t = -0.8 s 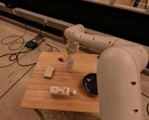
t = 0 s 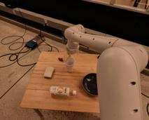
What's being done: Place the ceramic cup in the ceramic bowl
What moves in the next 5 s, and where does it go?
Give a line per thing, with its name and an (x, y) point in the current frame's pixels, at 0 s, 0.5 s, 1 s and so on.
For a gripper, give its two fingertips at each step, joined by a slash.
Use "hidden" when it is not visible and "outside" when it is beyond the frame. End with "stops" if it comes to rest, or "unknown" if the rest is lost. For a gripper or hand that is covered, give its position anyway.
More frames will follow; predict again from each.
translucent white cup: (70, 65) (70, 65) (70, 65) (70, 65) (70, 65) (70, 65) (70, 65) (70, 65) (72, 63) (77, 62) (83, 64)
robot's right gripper: (65, 63)/(76, 56) (65, 63)/(76, 56) (65, 63)/(76, 56) (65, 64)/(76, 56) (60, 68)/(70, 59) (60, 71)/(70, 63) (60, 72)/(69, 64) (63, 71)/(68, 66) (67, 67)/(67, 66) (71, 63)/(72, 63) (78, 67)/(79, 66)

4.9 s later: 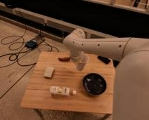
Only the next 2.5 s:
translucent white cup: (82, 62) (87, 68) (93, 74) (98, 80) stops
robot's right gripper: (77, 66)/(78, 65) (84, 73)/(85, 73) (90, 80)/(90, 80) (89, 83)/(94, 80) (86, 85)/(99, 78) (85, 85)/(99, 78)

